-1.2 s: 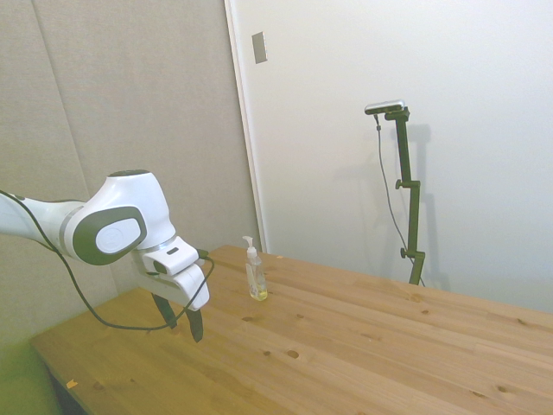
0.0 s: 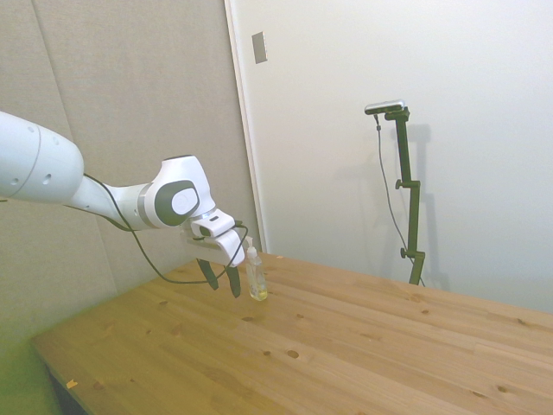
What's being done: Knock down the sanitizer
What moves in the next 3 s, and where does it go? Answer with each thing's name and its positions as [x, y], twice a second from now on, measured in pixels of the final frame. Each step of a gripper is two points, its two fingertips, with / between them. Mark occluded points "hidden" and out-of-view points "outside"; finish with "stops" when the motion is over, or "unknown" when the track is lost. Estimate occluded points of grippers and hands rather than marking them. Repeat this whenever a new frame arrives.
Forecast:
clear sanitizer pump bottle: [256, 273] [256, 273] [256, 273] [273, 276] [284, 278] stops
gripper: [237, 292]/[217, 285] [241, 288]/[225, 283] [243, 278]/[235, 275] [259, 270]/[257, 270] [264, 267]/[264, 267] [254, 266]/[254, 266] [232, 280]/[232, 280]

